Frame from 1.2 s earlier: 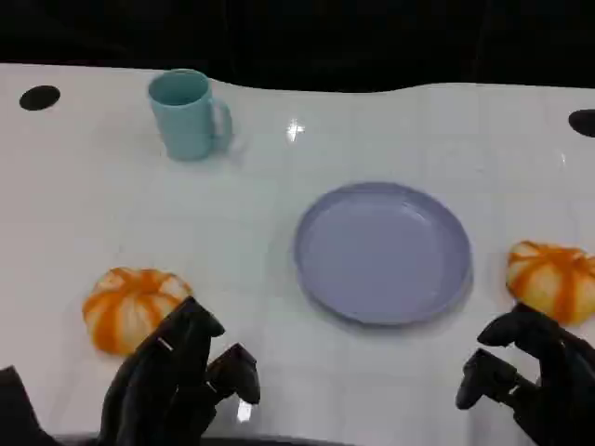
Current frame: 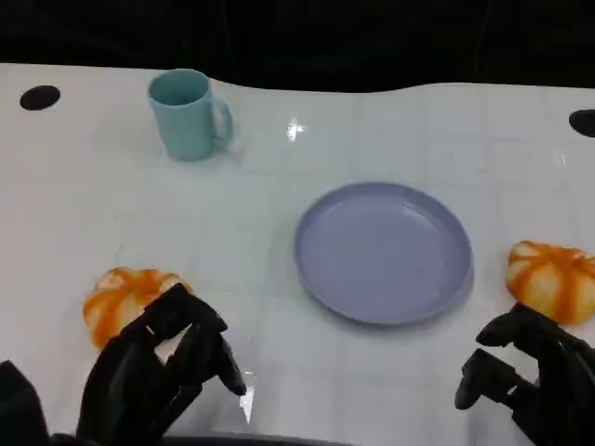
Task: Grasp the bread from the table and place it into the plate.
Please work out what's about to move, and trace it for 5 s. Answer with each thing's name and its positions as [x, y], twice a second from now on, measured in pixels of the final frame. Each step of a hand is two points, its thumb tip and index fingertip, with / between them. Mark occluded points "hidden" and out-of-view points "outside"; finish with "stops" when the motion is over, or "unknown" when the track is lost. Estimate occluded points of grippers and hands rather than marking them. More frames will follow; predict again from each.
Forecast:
orange-striped bread bun: [137, 310] [139, 309] [141, 308] [143, 304] [144, 300] [147, 289] [151, 274] [159, 264] [179, 240] [219, 198] [268, 190]
left robot hand: [243, 393]/[225, 328] [205, 389]/[213, 300] [167, 385]/[202, 272] [164, 369]/[192, 273] [162, 354]/[182, 274] [162, 332]/[177, 267] [173, 307]/[181, 252] [191, 288]/[189, 244] [212, 261]/[209, 220] [251, 218]/[249, 176] [289, 214]/[298, 169]

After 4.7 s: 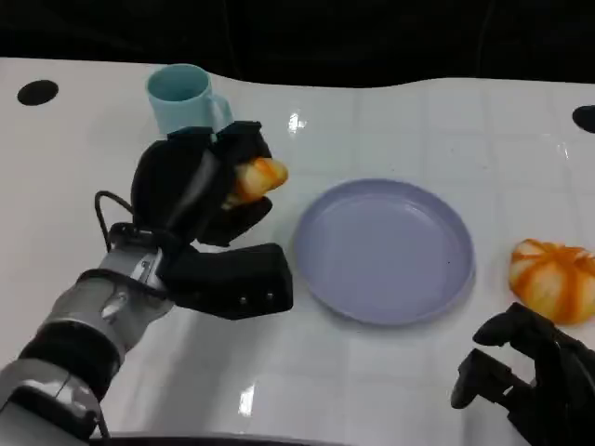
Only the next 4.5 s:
orange-striped bread bun: [239, 182] [287, 196] [336, 210] [377, 227] [387, 258] [390, 270] stops
left robot hand: [271, 202]/[270, 159] [302, 222]/[317, 176] [334, 242]/[365, 193] [358, 256]/[403, 199] [355, 244]/[401, 165] [337, 236]/[370, 153] [306, 265]/[303, 194] [276, 333]/[247, 266] [257, 388]/[222, 320] [256, 400]/[221, 333]

